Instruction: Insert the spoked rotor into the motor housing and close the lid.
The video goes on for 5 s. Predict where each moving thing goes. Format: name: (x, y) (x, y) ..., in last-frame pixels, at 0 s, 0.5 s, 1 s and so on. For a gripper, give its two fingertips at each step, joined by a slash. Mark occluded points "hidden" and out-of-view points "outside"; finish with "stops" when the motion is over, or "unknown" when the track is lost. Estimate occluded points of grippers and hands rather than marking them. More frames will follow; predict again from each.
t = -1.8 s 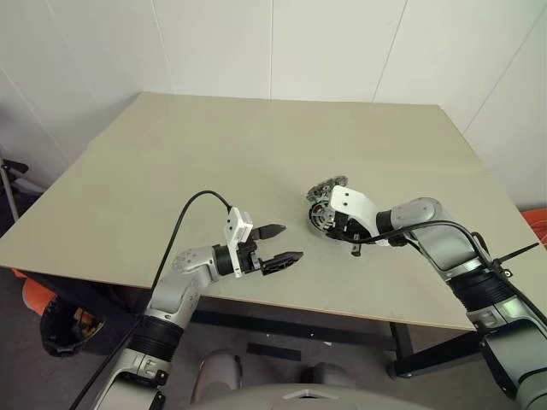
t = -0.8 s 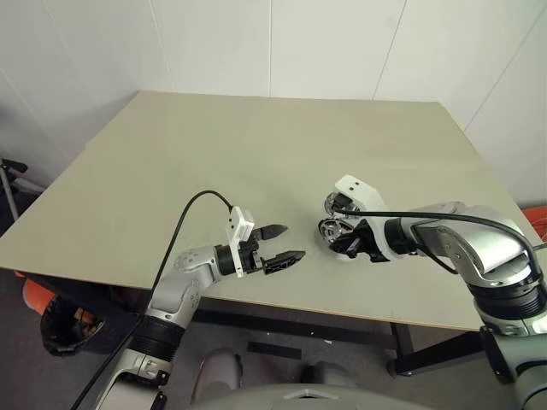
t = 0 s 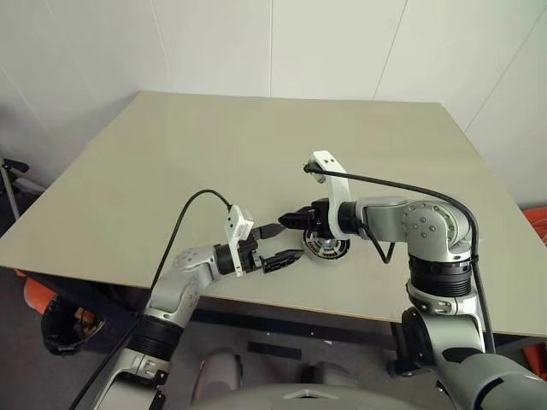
spoked rotor: (327, 239) (327, 240) (325, 239) (324, 238) (326, 239) (332, 235) (335, 228) (329, 228) (329, 230) stops
round motor housing: (327, 243) (327, 244) (325, 243) (324, 243) (325, 243) (334, 240) (337, 236) (330, 234) stops
grey motor lid: (335, 210) (338, 212) (337, 212) (337, 212) (341, 215) (352, 215) (358, 213) (351, 212) (350, 213) (354, 214) (349, 219)
right gripper: (288, 215)/(278, 220) (318, 227)/(309, 248) (334, 240)/(330, 266) (333, 243)/(329, 268) (331, 235)/(328, 265) (333, 230)/(330, 257) (331, 232)/(326, 246) (312, 230)/(306, 236) (276, 174)/(272, 173) (344, 173)/(339, 183) (350, 196)/(344, 203)

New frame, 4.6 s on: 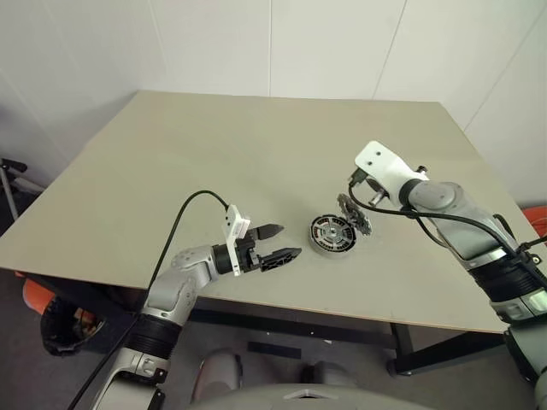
grey motor lid: (355, 214) (348, 220) (340, 227) (334, 231) (335, 232) (333, 233) (333, 233) (333, 233) (336, 232) (333, 236) (331, 233)
right gripper: (363, 177)/(357, 190) (346, 201)/(341, 207) (325, 214)/(321, 217) (317, 218)/(313, 221) (333, 198)/(317, 209) (338, 201)/(320, 222) (335, 209)/(323, 234) (333, 214)/(325, 242) (332, 216)/(326, 239) (332, 220)/(321, 243) (330, 216)/(316, 237)

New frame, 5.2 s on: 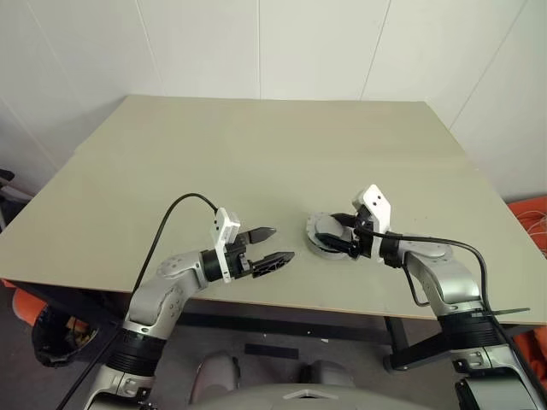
left gripper: (277, 230)/(295, 253) (279, 228)/(297, 250) (279, 228)/(297, 251) (279, 228)/(297, 251) (279, 228)/(297, 251) (279, 228)/(297, 251) (300, 228)/(311, 243) (321, 228)/(325, 234) (329, 229)/(331, 231) (331, 232)/(332, 235) (336, 231)/(338, 234)
right gripper: (329, 214)/(315, 235) (332, 219)/(319, 240) (332, 219)/(319, 240) (333, 220)/(320, 242) (334, 221)/(322, 245) (333, 221)/(322, 246) (333, 221)/(321, 246) stops

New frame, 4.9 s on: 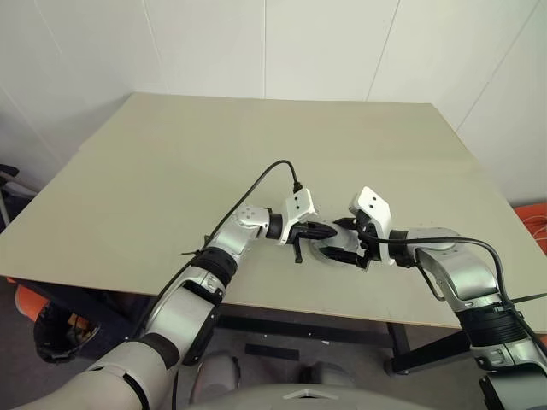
right gripper: (332, 222)/(318, 249) (336, 223)/(321, 250) (338, 224)/(322, 251) (343, 224)/(327, 251) (362, 227)/(343, 249) (379, 233)/(360, 241) (360, 242)/(349, 235) (363, 250)/(349, 238) (357, 259)/(344, 243) (354, 261)/(343, 245) (353, 261)/(344, 245)

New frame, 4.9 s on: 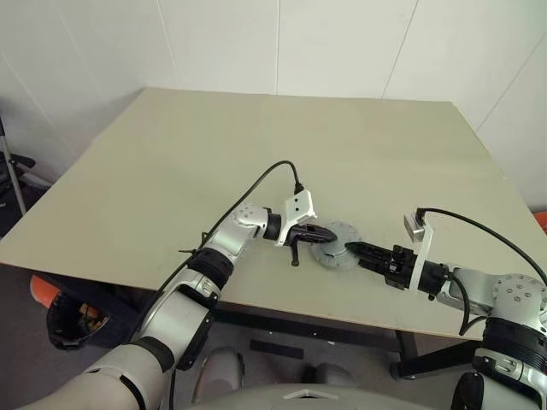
round motor housing: (336, 248) (336, 249) (337, 250) (336, 247) (335, 242) (332, 234) (322, 212) (307, 193) (294, 195) (280, 197) (274, 199)
grey motor lid: (337, 243) (337, 244) (338, 245) (336, 242) (336, 237) (333, 229) (323, 206) (308, 187) (294, 189) (281, 191) (275, 193)
left gripper: (336, 236)/(338, 238) (336, 236)/(338, 238) (335, 235)/(337, 237) (332, 234)/(334, 237) (331, 233)/(333, 236) (322, 226)/(324, 230) (284, 214)/(284, 222) (260, 196)/(259, 215) (268, 189)/(266, 214) (277, 182)/(274, 214) (276, 183)/(271, 212)
right gripper: (353, 261)/(344, 245) (353, 262)/(344, 247) (353, 265)/(344, 249) (351, 261)/(344, 248) (352, 253)/(345, 239) (349, 245)/(342, 232) (339, 225)/(332, 211) (324, 208)/(318, 192) (310, 210)/(303, 194) (296, 212)/(289, 197) (300, 211)/(292, 196)

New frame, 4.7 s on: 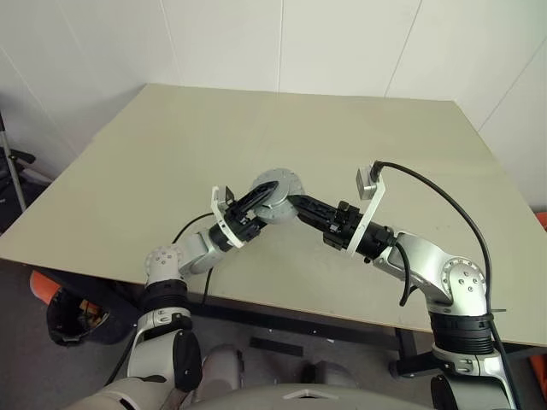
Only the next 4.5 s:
round motor housing: (277, 197) (272, 200) (268, 202) (202, 186) (183, 195) (181, 197) (180, 202) stops
grey motor lid: (278, 191) (273, 194) (268, 197) (202, 182) (183, 191) (181, 193) (180, 197) stops
left gripper: (279, 181)/(273, 211) (274, 185)/(269, 212) (270, 189)/(265, 213) (202, 171)/(202, 193) (183, 178)/(185, 201) (183, 178)/(185, 206) (188, 202)/(185, 225) (199, 191)/(205, 213) (195, 184)/(219, 199) (193, 179)/(227, 190)
right gripper: (293, 213)/(286, 197) (305, 210)/(296, 195) (317, 208)/(305, 193) (307, 216)/(303, 212) (302, 218)/(299, 215) (301, 219)/(298, 215) (298, 220)/(295, 216) (331, 224)/(315, 222) (371, 226)/(339, 227) (395, 227)/(353, 230)

